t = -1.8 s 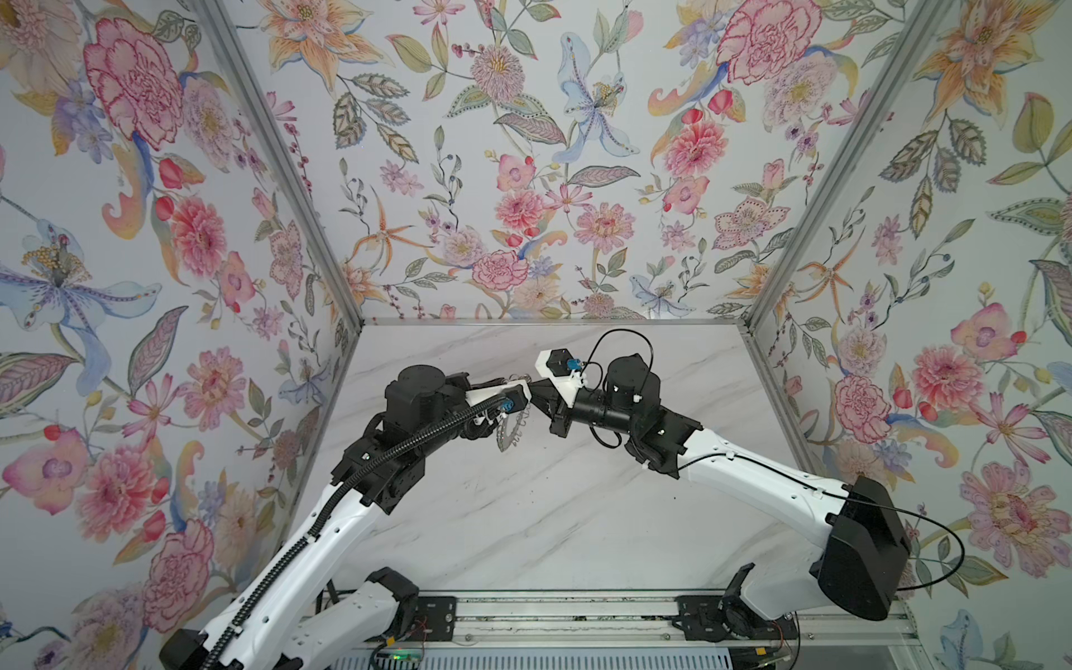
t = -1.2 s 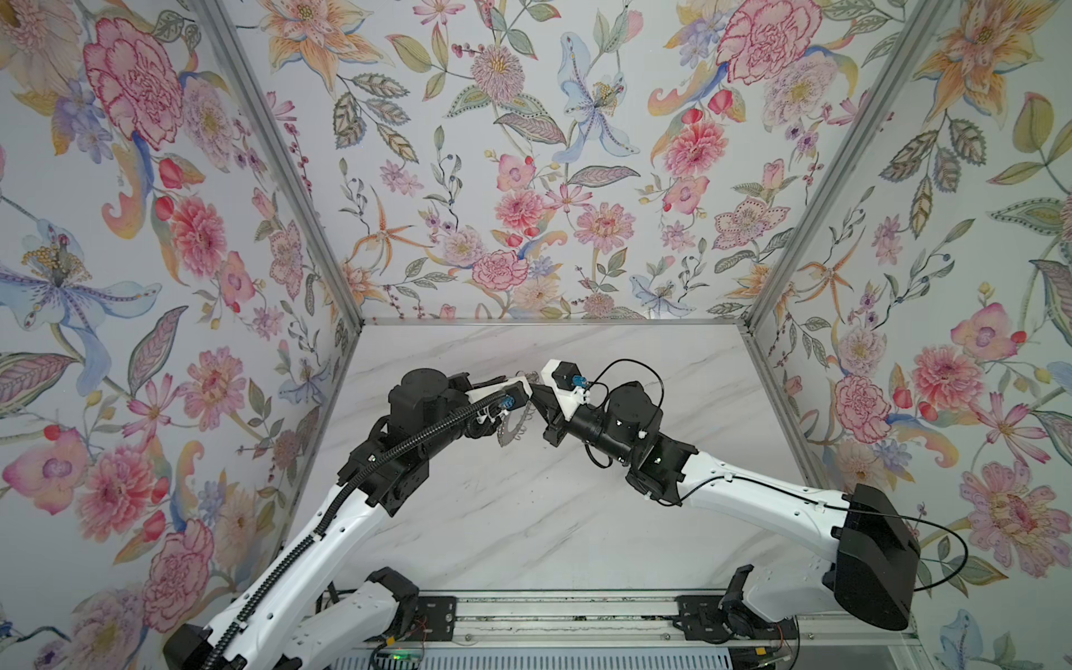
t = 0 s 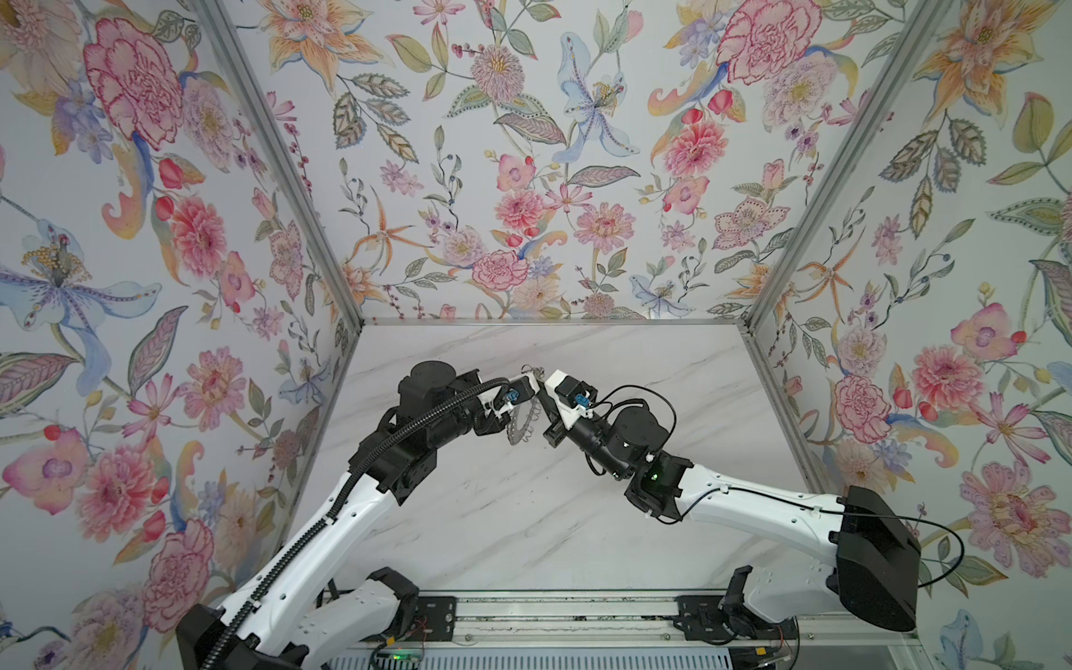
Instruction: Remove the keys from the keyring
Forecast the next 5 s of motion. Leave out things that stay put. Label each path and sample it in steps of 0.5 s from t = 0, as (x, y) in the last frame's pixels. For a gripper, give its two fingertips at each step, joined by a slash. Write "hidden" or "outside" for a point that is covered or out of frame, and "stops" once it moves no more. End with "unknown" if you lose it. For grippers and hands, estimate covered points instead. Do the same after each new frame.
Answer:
large flat metal keyring with small loops: (524, 405) (518, 404) (517, 406) (509, 409) (510, 409) (515, 411) (519, 412) (514, 407) (505, 400) stops
robot's right gripper: (529, 379)/(529, 379) (538, 377)/(546, 369) (523, 399)/(530, 389) (514, 392)/(518, 386) (517, 385)/(517, 385) (518, 383)/(518, 383) (526, 383)/(526, 383) (521, 379)/(521, 379) (516, 385)/(522, 379) (511, 403)/(519, 393) (503, 391)/(510, 383)

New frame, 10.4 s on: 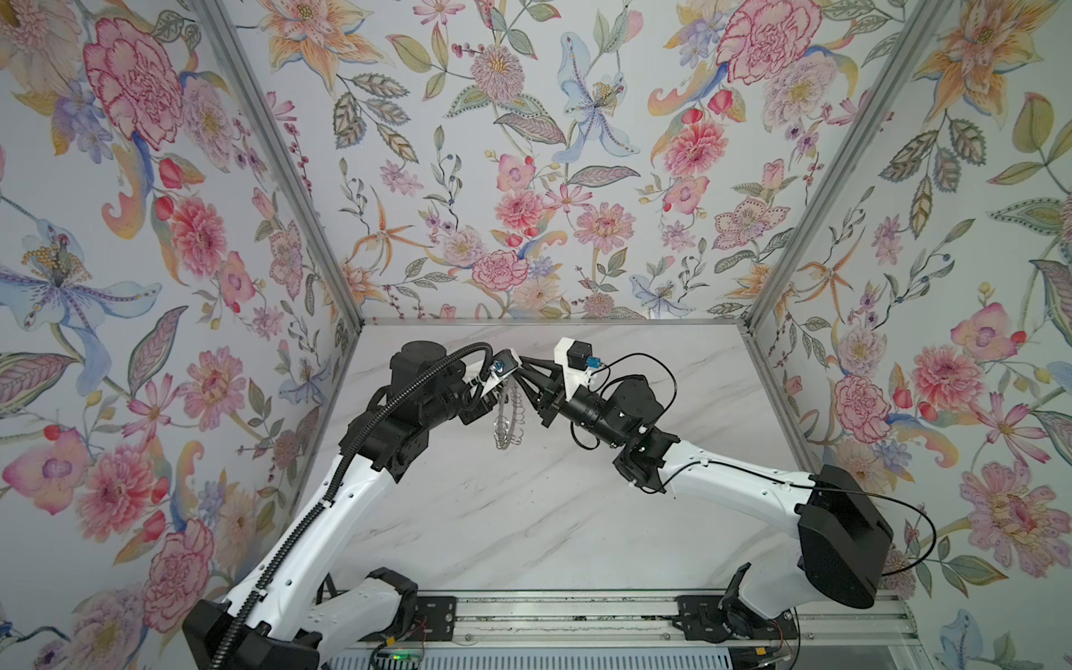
large flat metal keyring with small loops: (509, 409) (498, 397) (499, 395) (495, 398) (499, 401) (501, 397) (505, 392) (527, 398) (550, 396) stops
black-headed key: hidden hidden hidden hidden hidden hidden (513, 383) (528, 387) hidden (561, 390) (565, 389)
robot's left gripper: (499, 370)/(500, 371) (493, 370)/(494, 371) (493, 370)/(494, 371) (493, 370)/(494, 371) (492, 370)/(493, 371) (486, 367)/(487, 369) (484, 368)/(485, 369) (477, 399)/(478, 400) (502, 439)/(503, 439) (503, 461)/(504, 461) (493, 459)/(511, 460)
robot's right gripper: (512, 368)/(519, 360) (514, 381)/(520, 373) (497, 387)/(502, 381) (496, 376)/(499, 373) (498, 374)/(498, 374) (506, 370)/(506, 370) (511, 366)/(511, 366) (537, 367)/(537, 367) (558, 369)/(558, 369) (563, 375)/(563, 375) (565, 374)/(565, 374)

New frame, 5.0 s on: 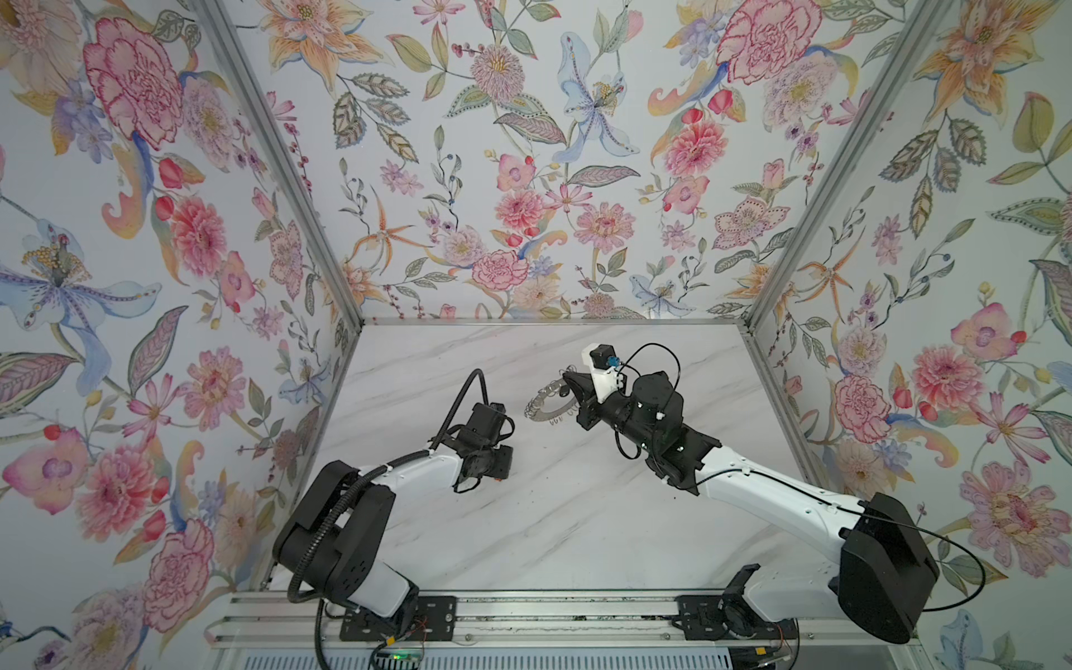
large flat metal keyring with small loops: (553, 395) (553, 400) (551, 400) (551, 399) (553, 394) (556, 382) (556, 388) (560, 399) (565, 390) (578, 366) (585, 351)
robot's left gripper: (493, 459)/(511, 460) (489, 414)/(517, 420) (505, 391)/(532, 402) (532, 397)/(550, 406) (545, 397)/(552, 400) (550, 399)/(551, 399) (544, 394)/(550, 397) (548, 396)/(550, 396) (550, 392)/(552, 393) (563, 365)/(565, 365) (566, 353)/(567, 352)
robot's right gripper: (565, 374)/(565, 374) (565, 377)/(565, 376) (561, 374)/(561, 374) (559, 373)/(559, 373) (559, 374)/(559, 374) (558, 374)/(558, 374) (557, 374)/(558, 374) (557, 375)/(557, 375) (554, 376)/(561, 370) (595, 364)/(613, 355) (612, 377)/(621, 382)

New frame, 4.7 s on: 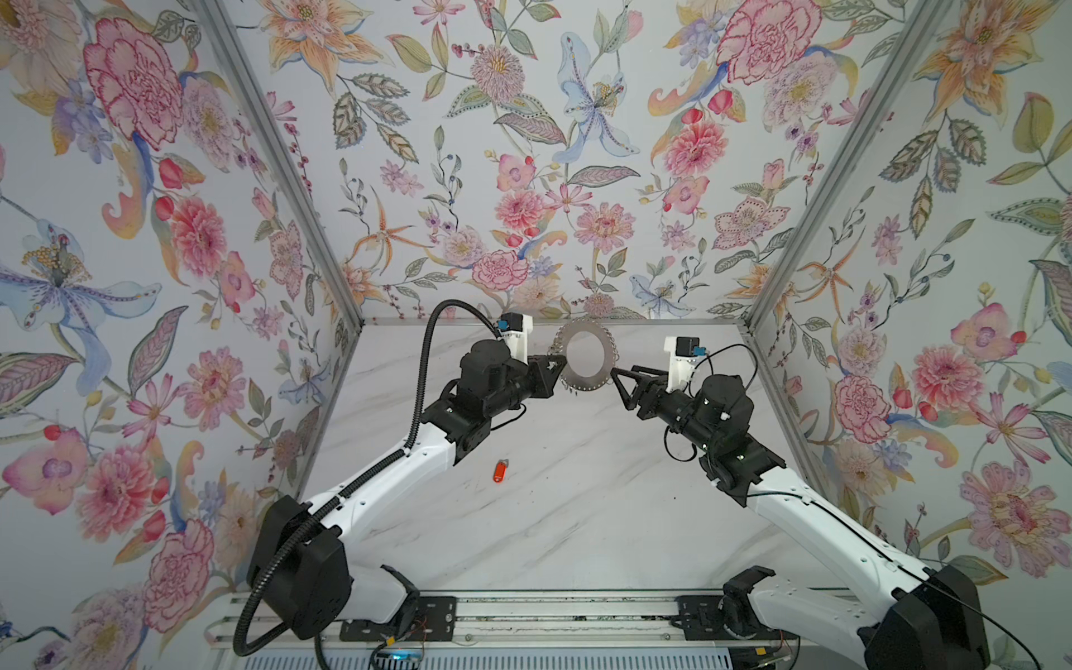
robot's left gripper: (563, 359)/(564, 359) (566, 355)/(567, 354) (564, 356)/(565, 355) (536, 351)/(545, 342) (526, 367)/(540, 372) (527, 380)/(538, 390) (528, 380)/(535, 389) (528, 384)/(535, 393) (525, 382)/(533, 392) stops
robot's right gripper: (612, 371)/(631, 368) (606, 370)/(610, 376) (596, 360)/(596, 360) (605, 355)/(605, 355) (603, 354)/(603, 354) (594, 364)/(594, 364) (582, 373)/(582, 373) stops

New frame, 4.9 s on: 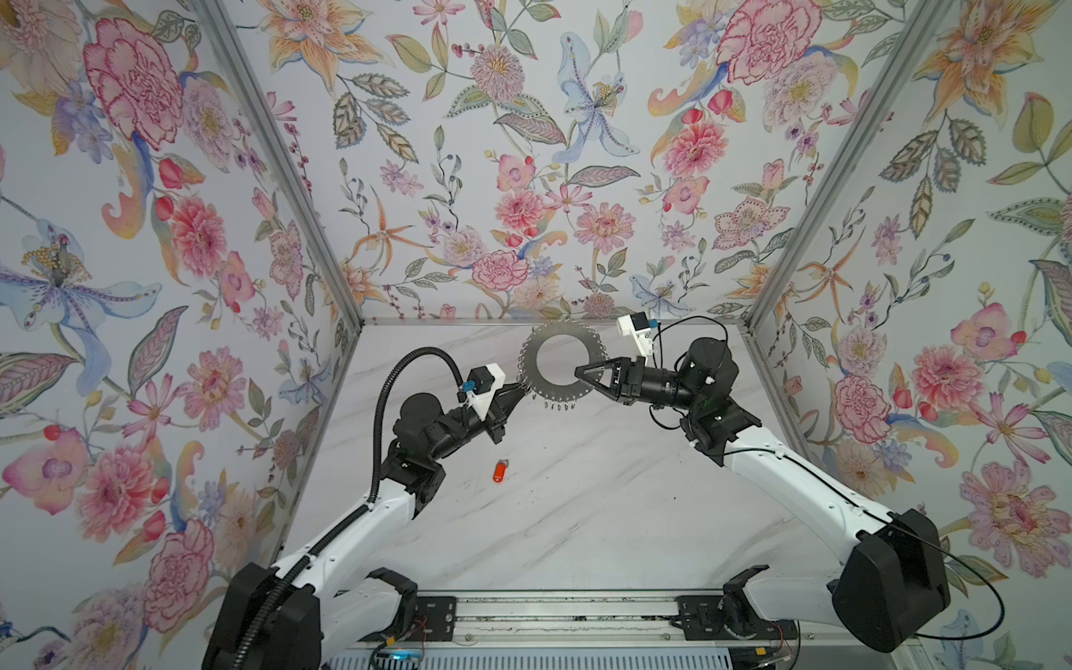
large flat metal keyring with small loops: (563, 360) (566, 360) (562, 367) (542, 382) (515, 391) (523, 395) (528, 400) (524, 407) stops
robot's left gripper: (527, 386)/(528, 387) (515, 380)/(517, 381) (509, 369)/(511, 371) (509, 362)/(511, 364) (507, 356)/(509, 358) (511, 362)/(512, 364) (518, 365)/(519, 367) stops
robot's right gripper: (578, 373)/(578, 373) (582, 371)/(582, 371) (578, 376)/(578, 376) (569, 396)/(570, 400) (575, 418)/(582, 418) (588, 386)/(598, 375) (549, 389)/(555, 377) (536, 385)/(540, 376) (530, 391)/(533, 382) (531, 398)/(534, 389) (534, 399)/(539, 387)

